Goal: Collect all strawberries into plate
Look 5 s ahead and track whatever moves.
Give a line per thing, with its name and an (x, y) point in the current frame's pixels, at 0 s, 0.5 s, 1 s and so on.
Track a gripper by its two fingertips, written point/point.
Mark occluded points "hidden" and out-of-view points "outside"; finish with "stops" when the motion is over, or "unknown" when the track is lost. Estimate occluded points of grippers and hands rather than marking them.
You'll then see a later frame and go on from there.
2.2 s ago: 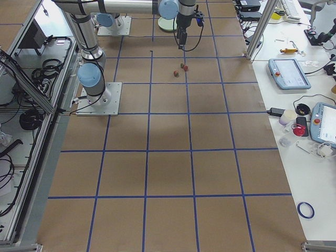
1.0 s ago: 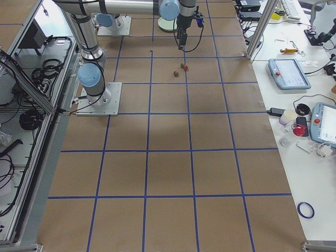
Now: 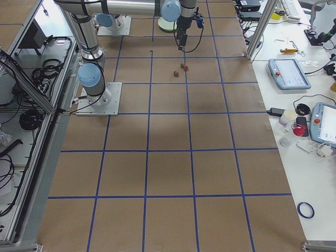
red strawberry: (176, 74) (176, 74) (176, 74) (176, 74) (176, 74) (176, 74) (178, 71) (181, 67) (179, 61) (176, 55) (173, 51)
robot's right gripper: (178, 40)/(180, 50) (178, 44)/(180, 54) (177, 57)/(179, 67) (174, 64)/(177, 73) (173, 67)/(176, 76) (173, 70)/(175, 77) (174, 71)/(176, 75) (181, 64)/(182, 67) (180, 51)/(181, 55) (175, 46)/(176, 50) (172, 49)/(173, 52)

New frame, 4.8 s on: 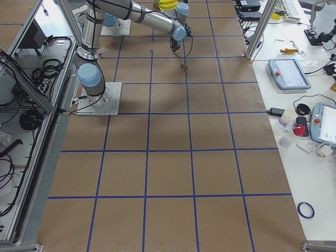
red strawberry: (186, 68) (186, 68) (186, 68) (186, 68) (186, 68) (186, 68) (186, 68) (186, 68) (186, 68) (187, 65) (191, 57)
robot's right gripper: (172, 48)/(174, 52) (171, 48)/(173, 53) (173, 41)/(177, 49) (183, 46)/(185, 55) (188, 55)/(186, 64) (190, 61)/(184, 68) (189, 64)/(182, 70) (190, 64)/(183, 70) (189, 66)/(183, 71) (189, 66)/(187, 68) (195, 59)/(192, 61)

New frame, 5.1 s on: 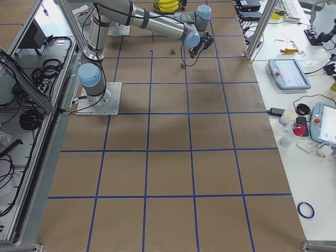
red strawberry: (192, 56) (186, 48) (182, 47) (178, 46) (175, 46) stops
robot's right gripper: (195, 55)/(192, 58) (188, 46)/(187, 48) (183, 44)/(181, 46) (178, 44)/(177, 46) (176, 43)/(175, 47) (178, 35)/(175, 43) (182, 36)/(181, 45) (184, 48)/(187, 57) (185, 56)/(189, 65) (181, 61)/(185, 69) (180, 65)/(182, 70)

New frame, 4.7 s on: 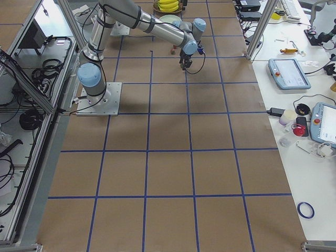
red strawberry: (182, 66) (185, 62) (187, 58) (188, 52) (181, 40) (176, 35) (172, 36) (172, 38) (174, 41) stops
robot's right gripper: (180, 63)/(183, 70) (180, 66)/(181, 69) (184, 63)/(185, 66) (187, 51)/(188, 54) (181, 38)/(181, 40) (173, 33)/(174, 36) (170, 34)/(170, 37) (169, 37)/(170, 40) (169, 39)/(170, 42) (169, 38)/(170, 44) (173, 28)/(174, 37)

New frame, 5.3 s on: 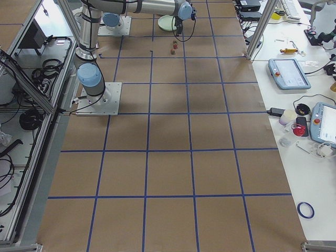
robot's left gripper: (183, 1)/(185, 7) (184, 1)/(186, 7) (183, 2)/(186, 9) (182, 9)/(185, 16) (181, 21)/(184, 28) (179, 29)/(182, 36) (175, 34)/(182, 41) (174, 38)/(180, 44) (170, 38)/(176, 44) (170, 38)/(175, 44) (171, 40)/(173, 43)
robot's right gripper: (176, 27)/(177, 36) (179, 28)/(180, 37) (183, 30)/(185, 39) (189, 36)/(190, 45) (189, 39)/(191, 48) (189, 40)/(189, 50) (188, 41)/(188, 50) (187, 41)/(187, 51) (187, 41)/(187, 51) (186, 43)/(186, 53) (185, 44)/(186, 54)

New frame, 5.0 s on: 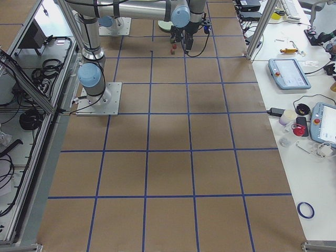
red strawberry: (174, 46) (174, 46) (174, 46) (174, 46) (174, 46) (174, 46) (174, 46) (174, 46) (175, 45) (176, 41) (176, 39)
red strawberry: (173, 41) hidden hidden hidden hidden (165, 22) hidden hidden hidden hidden hidden
robot's left gripper: (171, 40)/(173, 43) (173, 34)/(174, 37) (174, 19)/(175, 22) (171, 15)/(170, 19) (171, 13)/(170, 20) (176, 17)/(177, 24) (177, 29)/(177, 35) (174, 38)/(173, 44) (174, 42)/(173, 47) (174, 44)/(174, 46) (177, 32)/(176, 35)

